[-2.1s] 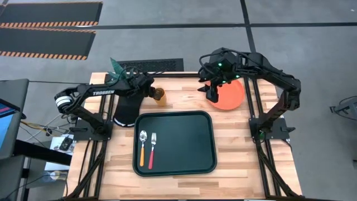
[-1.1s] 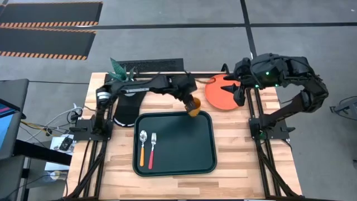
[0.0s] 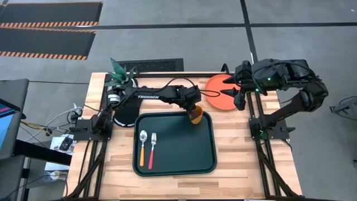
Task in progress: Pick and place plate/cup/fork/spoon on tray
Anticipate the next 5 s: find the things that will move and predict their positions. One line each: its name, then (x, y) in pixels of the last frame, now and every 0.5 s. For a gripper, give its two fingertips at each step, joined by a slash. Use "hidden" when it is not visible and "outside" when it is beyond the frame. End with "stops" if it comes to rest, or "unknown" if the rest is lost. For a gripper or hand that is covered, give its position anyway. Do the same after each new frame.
coral round plate: (225, 92) (225, 92) (225, 92) (225, 92) (225, 92) (226, 94) (228, 96) (229, 98) (230, 98) (230, 97) (226, 95)
robot's left gripper: (194, 107)/(194, 107) (194, 108)/(194, 108) (195, 109)/(195, 111) (195, 106)/(197, 110) (200, 94)/(202, 100) (184, 75)/(187, 82) (175, 70)/(178, 76) stops
robot's right gripper: (220, 92)/(223, 82) (220, 92)/(223, 82) (220, 92)/(223, 82) (220, 92)/(223, 82) (229, 85)/(235, 78) (225, 98)/(232, 99) (233, 101)/(239, 105) (234, 106)/(240, 110) (236, 110)/(242, 113) (236, 112)/(240, 117) (235, 111)/(240, 115)

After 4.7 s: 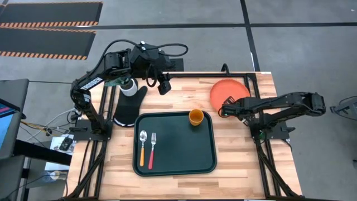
coral round plate: (230, 97) (224, 94) (218, 91) (212, 79) (207, 62) (203, 51) (201, 52) (198, 56) (186, 87) (172, 138) (175, 144)
robot's left gripper: (173, 68)/(176, 75) (174, 68)/(176, 75) (172, 64)/(174, 71) (170, 62)/(171, 68) (174, 57)/(176, 61) (170, 54)/(175, 59) (176, 51)/(181, 56) (176, 53)/(177, 53) (169, 72)/(169, 72) (157, 121)/(157, 121) (161, 134)/(161, 134)
robot's right gripper: (234, 108)/(238, 113) (234, 112)/(239, 116) (232, 109)/(232, 110) (229, 78)/(229, 78) (230, 55)/(230, 55) (229, 56)/(229, 56) (224, 58)/(224, 58) (224, 58)/(225, 58) (231, 55)/(239, 54) (244, 58)/(251, 56) (243, 59)/(251, 56)

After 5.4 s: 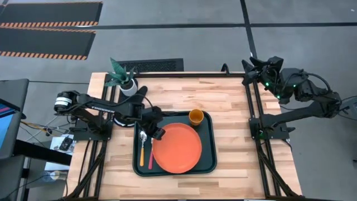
coral round plate: (177, 148) (180, 146) (182, 149) (184, 149) (186, 150) stops
robot's left gripper: (160, 139)/(160, 139) (163, 140)/(163, 140) (166, 141)/(166, 141) (167, 142)/(167, 142) (170, 143)/(170, 143) (169, 142)/(171, 143) (169, 140)/(173, 141) (168, 139)/(174, 139) (167, 135)/(173, 137) (163, 107)/(165, 111) (125, 90)/(126, 98)
robot's right gripper: (242, 60)/(250, 57) (242, 60)/(250, 57) (242, 60)/(250, 57) (242, 60)/(250, 57) (242, 60)/(250, 57) (242, 60)/(250, 58) (242, 60)/(250, 58) (242, 60)/(250, 58) (242, 62)/(250, 59) (235, 72)/(243, 66) (231, 80)/(235, 74)

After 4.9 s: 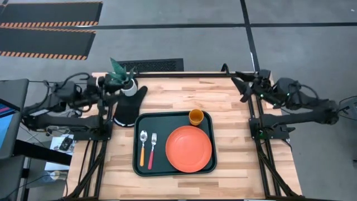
robot's left gripper: (126, 86)/(127, 94) (129, 102)/(129, 109) (139, 112)/(139, 119) (140, 109)/(140, 116) (139, 107)/(140, 114) (140, 110)/(140, 119) stops
robot's right gripper: (231, 77)/(236, 71) (228, 93)/(230, 88) (224, 102)/(226, 97) (221, 108)/(223, 103) (224, 107)/(226, 101) (225, 109)/(227, 102) stops

